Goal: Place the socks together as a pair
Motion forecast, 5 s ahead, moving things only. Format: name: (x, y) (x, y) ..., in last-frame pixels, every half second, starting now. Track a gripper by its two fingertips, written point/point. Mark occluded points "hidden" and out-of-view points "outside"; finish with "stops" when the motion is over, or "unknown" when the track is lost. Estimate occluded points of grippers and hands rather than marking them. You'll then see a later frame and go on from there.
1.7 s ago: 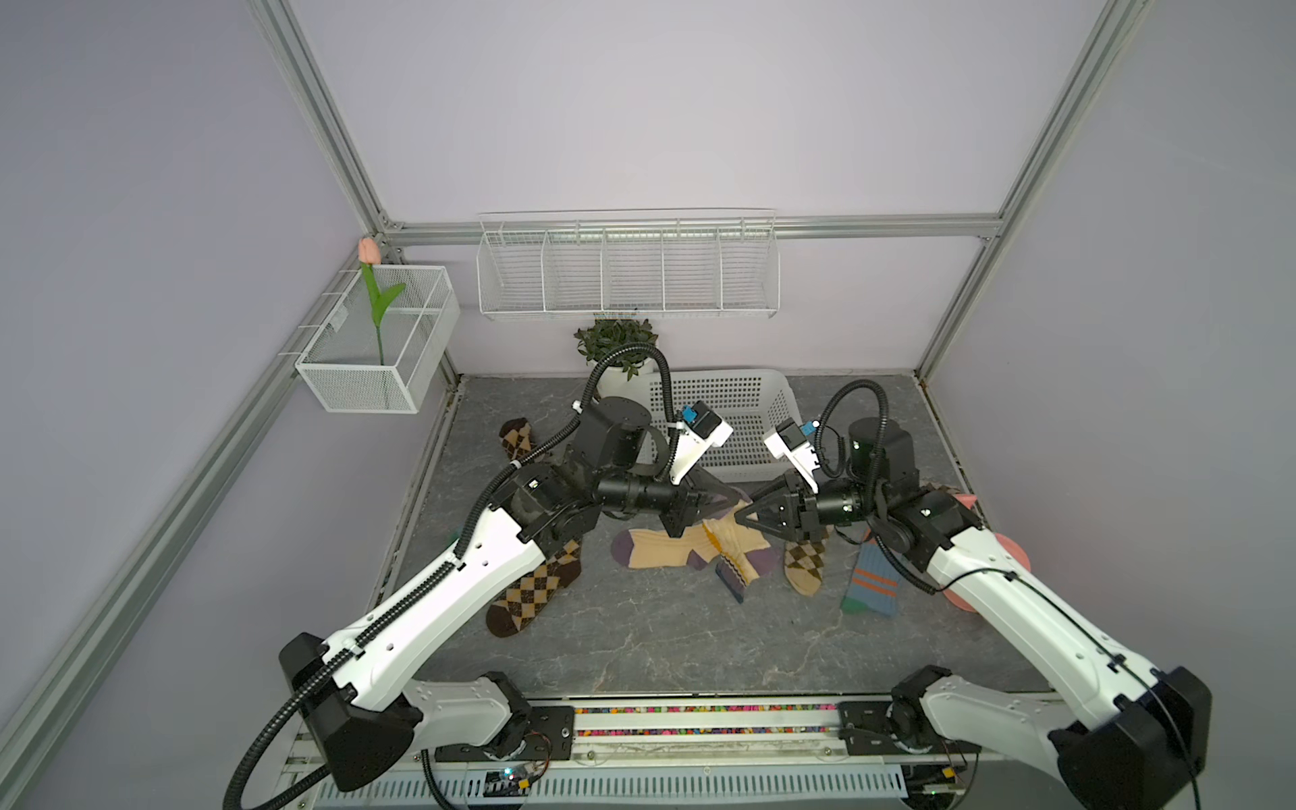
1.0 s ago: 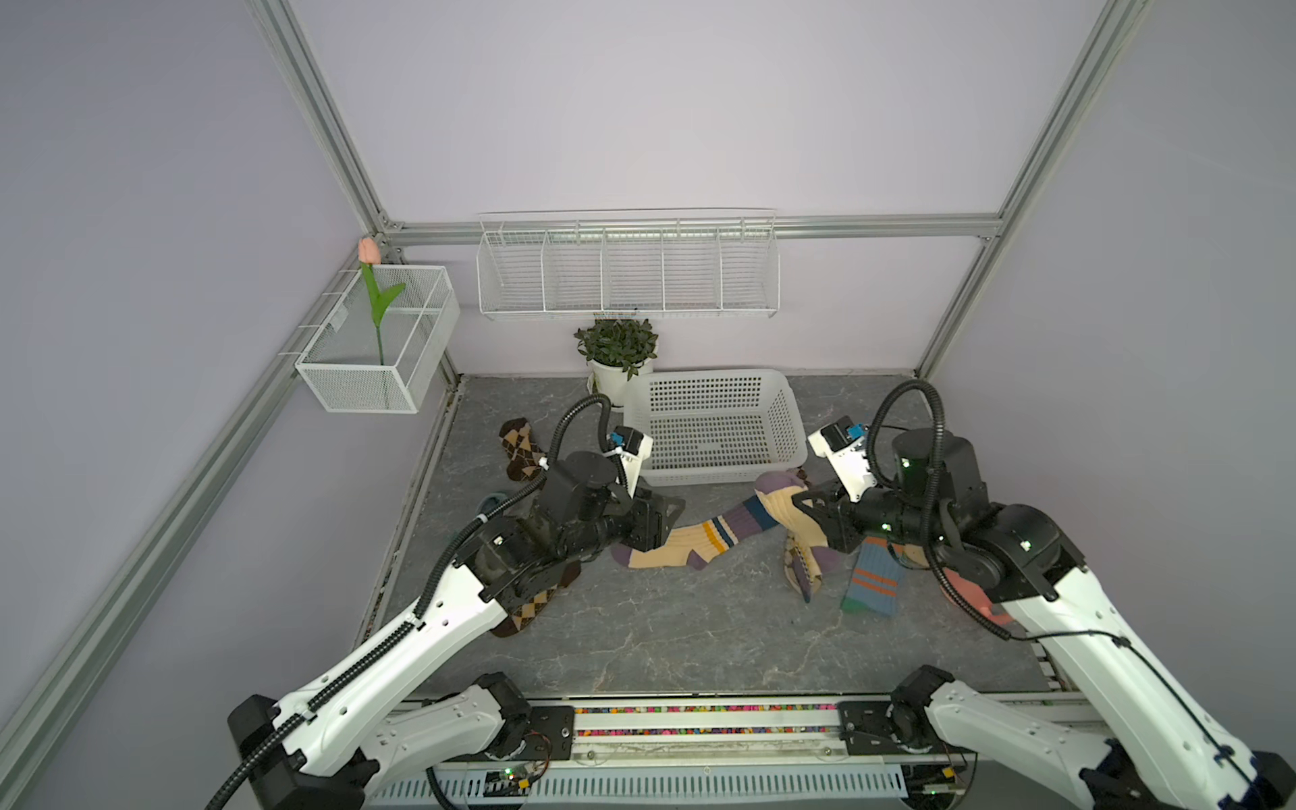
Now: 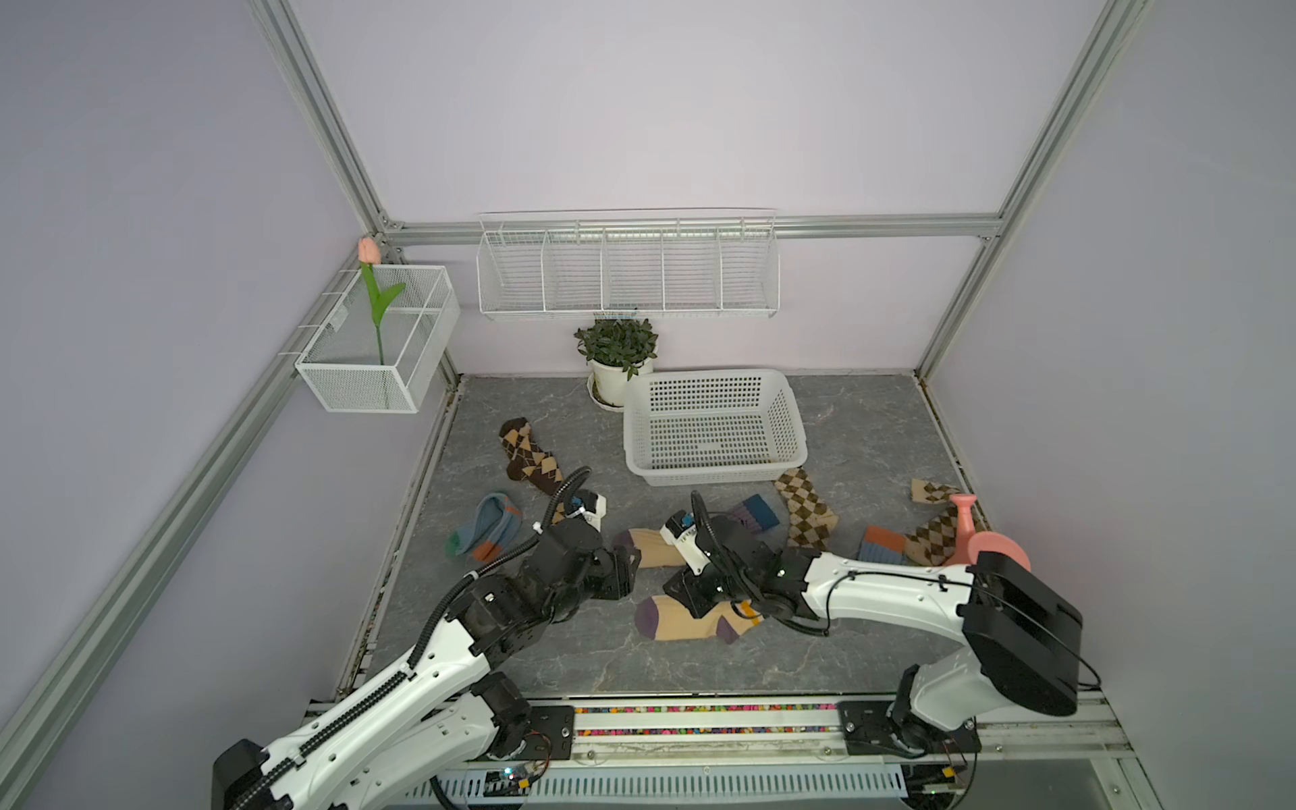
beige and purple striped sock: (711, 614) (718, 610) (726, 607) (723, 603) (710, 593) stops
white plastic basket: (715, 425) (715, 425) (715, 425) (715, 425) (715, 425) (715, 425) (715, 425) (736, 433) stops
tan argyle sock: (806, 526) (806, 526) (806, 526) (804, 524) (800, 523) (799, 522) (810, 521) (848, 517) stops
robot's left gripper: (609, 555)/(639, 555) (621, 604)/(646, 603) (632, 617)/(649, 616) (634, 613)/(634, 613) (613, 586)/(613, 586) (617, 597)/(618, 597) (617, 598)/(617, 598) (615, 599)/(615, 599) (608, 523)/(639, 521) (627, 430)/(653, 426) (653, 432)/(658, 432)
robot's right gripper: (664, 589)/(671, 584) (741, 528)/(755, 522) (769, 533)/(784, 528) (775, 535)/(789, 530) (791, 534)/(809, 532) (825, 517)/(845, 522) (829, 508)/(832, 509) (880, 481)/(883, 482) (866, 483)/(876, 487) (855, 493)/(872, 498) (840, 500)/(858, 505)

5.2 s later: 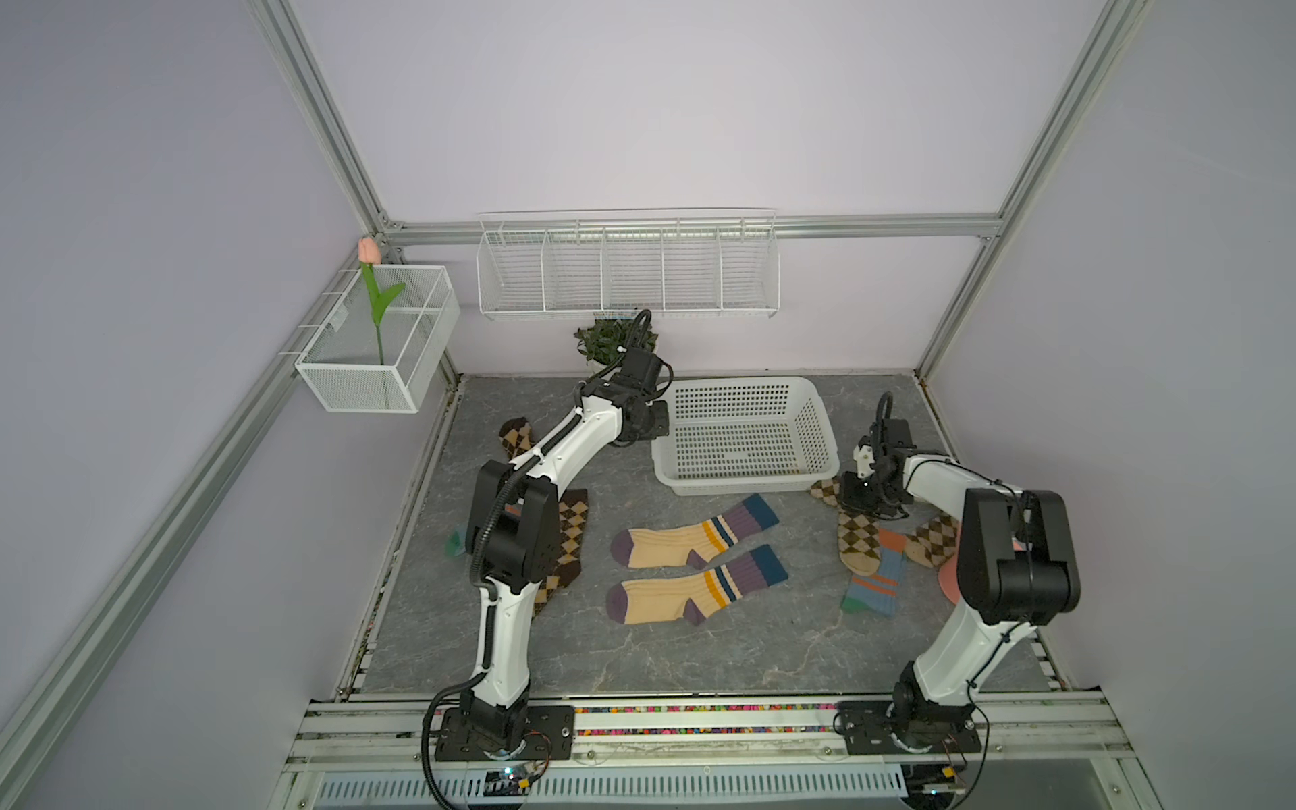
robot's left gripper: (654, 429)/(654, 429) (629, 437)/(629, 437) (649, 416)/(672, 412) (675, 430)/(679, 429) (652, 423)/(657, 422) (640, 413)/(645, 411) (620, 420)/(642, 415) (604, 516)/(629, 513) (591, 545)/(616, 541) (595, 552)/(619, 548) (592, 566)/(617, 563)
robot's right gripper: (843, 506)/(851, 507) (860, 506)/(863, 507) (863, 504)/(865, 505) (862, 504)/(865, 505) (864, 504)/(866, 505) (876, 503)/(880, 504) (854, 471)/(875, 476) (766, 541)/(783, 538) (733, 537)/(752, 531) (741, 555)/(758, 550) (758, 572)/(780, 566)

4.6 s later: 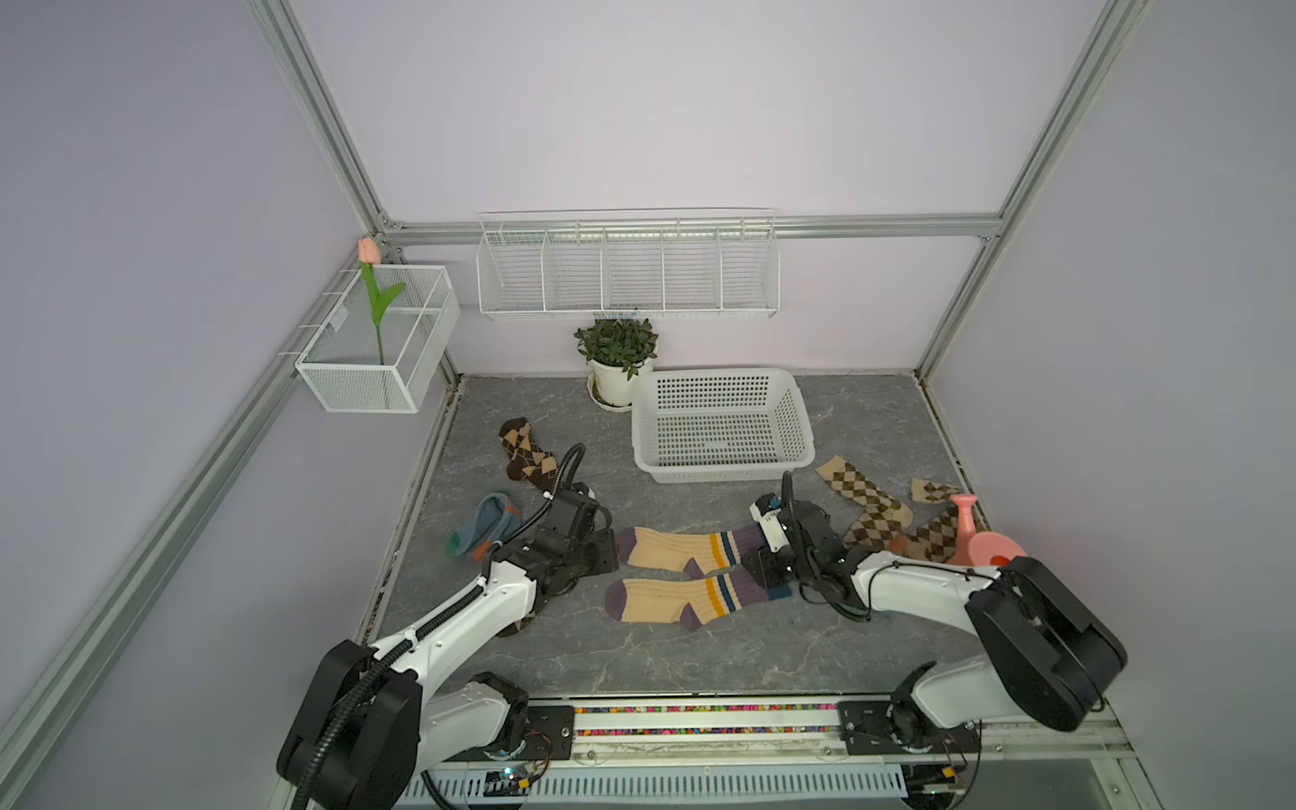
beige and purple striped sock: (701, 597) (703, 600) (705, 603) (703, 603) (704, 598) (711, 573) (721, 539) (719, 544) stops
robot's left gripper: (595, 552)/(619, 548) (589, 576)/(614, 572) (602, 589)/(623, 587) (610, 593)/(622, 592) (616, 589)/(617, 589) (632, 531)/(633, 531) (638, 512)/(639, 512) (643, 519)/(644, 519) (644, 522)/(645, 522) (644, 522)/(645, 522) (639, 534)/(640, 534)
robot's right gripper: (742, 562)/(759, 556) (762, 564)/(786, 558) (775, 593)/(801, 589) (775, 597)/(793, 595) (781, 592)/(783, 592) (791, 558)/(793, 558) (804, 540)/(806, 540) (796, 542)/(799, 542) stops

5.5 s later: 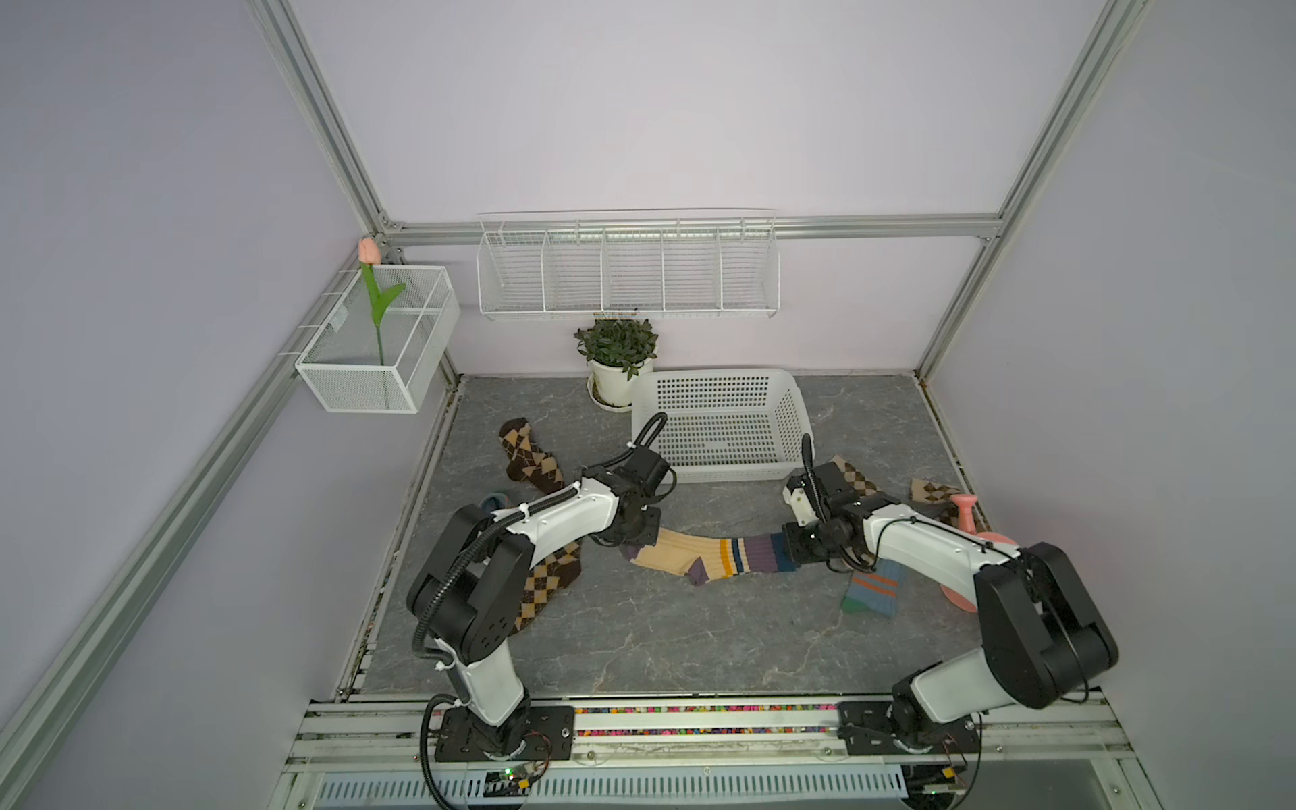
beige and purple striped sock: (709, 555) (709, 555) (709, 555) (710, 555) (713, 551) (716, 544) (719, 534) (724, 486) (728, 428) (725, 426) (719, 439)
beige and purple striped sock: (713, 553) (713, 553) (713, 553) (713, 553) (714, 549) (717, 542) (719, 532) (724, 484) (728, 426) (725, 424) (719, 437)
robot's left gripper: (634, 536)/(641, 537) (622, 533)/(641, 536) (617, 537)/(639, 539) (617, 547)/(635, 549) (630, 548)/(632, 548) (632, 546)/(633, 546) (639, 505)/(639, 505) (648, 450)/(648, 450) (661, 377)/(661, 377) (670, 403)/(670, 403) (658, 421)/(659, 421)
robot's right gripper: (784, 551)/(793, 550) (785, 539)/(800, 538) (786, 544)/(803, 542) (789, 548)/(807, 547) (770, 551)/(788, 552) (774, 554)/(777, 554) (781, 531)/(783, 531) (786, 479)/(788, 479) (788, 410)/(790, 411) (782, 422)/(784, 423) (775, 425)/(777, 425)

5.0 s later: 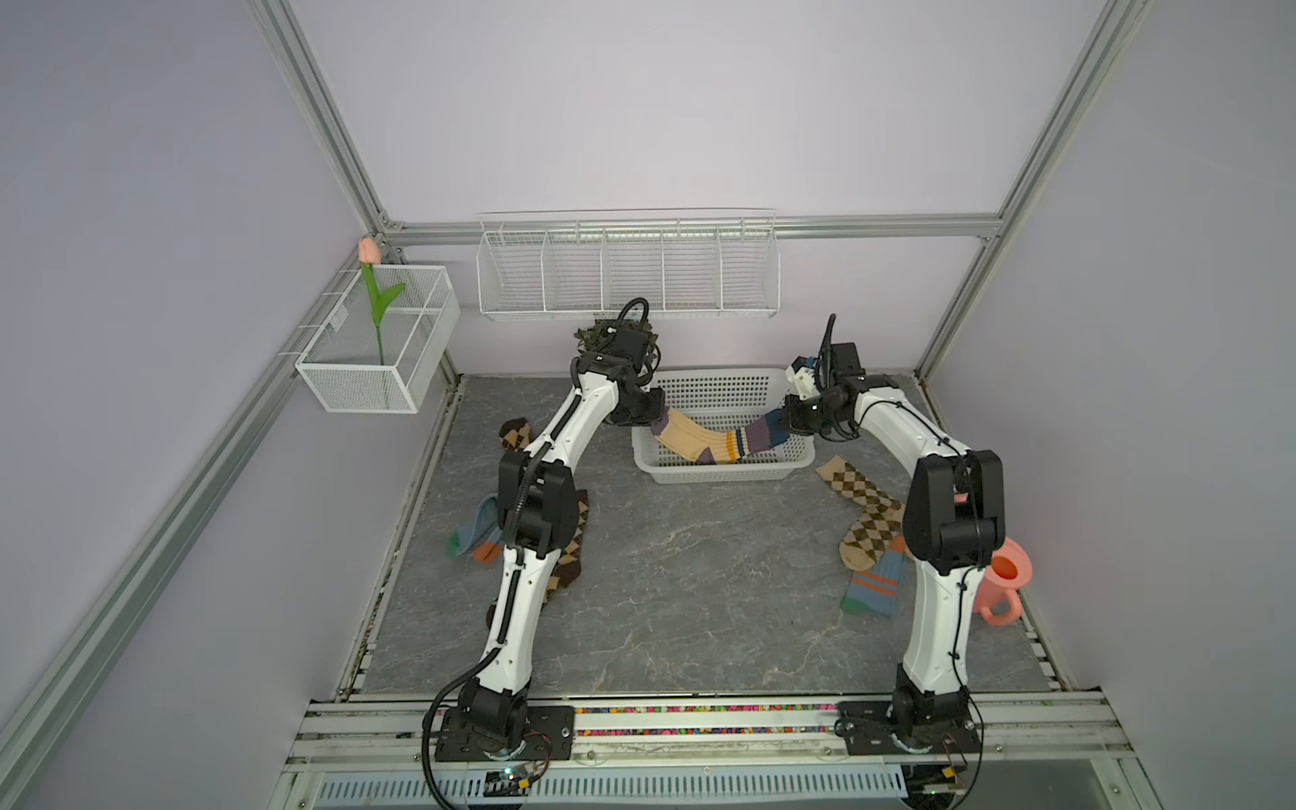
robot's left gripper: (658, 421)/(659, 421) (648, 418)/(659, 418) (638, 389)/(659, 389) (600, 419)/(625, 418) (554, 522)/(590, 518) (570, 556)/(603, 550) (581, 562)/(608, 558) (571, 562)/(598, 559) (614, 562)/(614, 562) (582, 537)/(613, 534) (564, 571)/(584, 566)
robot's right gripper: (775, 425)/(777, 425) (772, 424)/(777, 425) (777, 406)/(795, 407) (786, 436)/(805, 436) (745, 515)/(764, 511) (747, 530)/(765, 524) (749, 527)/(767, 521) (751, 528)/(769, 522) stops

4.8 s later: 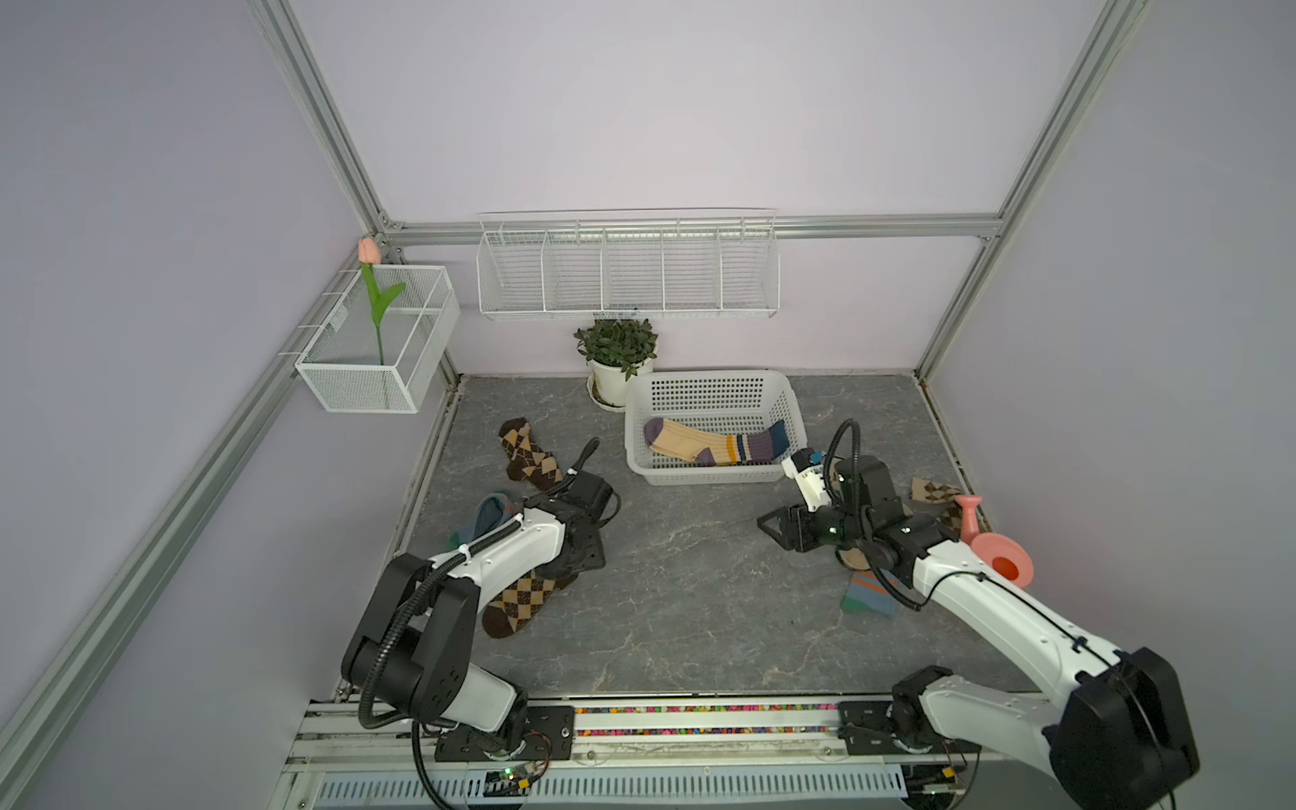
dark brown argyle sock: (545, 569) (574, 567) (701, 573) stops
dark brown argyle sock: (531, 458) (531, 458) (531, 458) (531, 458) (531, 458) (531, 458) (533, 460) (577, 474) (620, 502) (662, 531) (705, 559)
robot's left gripper: (552, 567)/(589, 559) (595, 569)/(595, 569) (715, 580)/(717, 581) (670, 542)/(698, 552) (536, 501)/(569, 486) (541, 476)/(570, 463) (551, 489)/(565, 484) (596, 493)/(596, 493) (682, 566)/(683, 566) (729, 539)/(763, 544) (608, 504)/(640, 498)
robot's right gripper: (758, 523)/(777, 517) (760, 522)/(779, 516) (767, 528)/(787, 523) (770, 542)/(792, 540) (759, 560)/(778, 558) (756, 557)/(774, 554) (756, 557)/(774, 554) (756, 552)/(774, 549) (757, 552)/(775, 549) (763, 554)/(781, 550) (762, 576)/(782, 574)

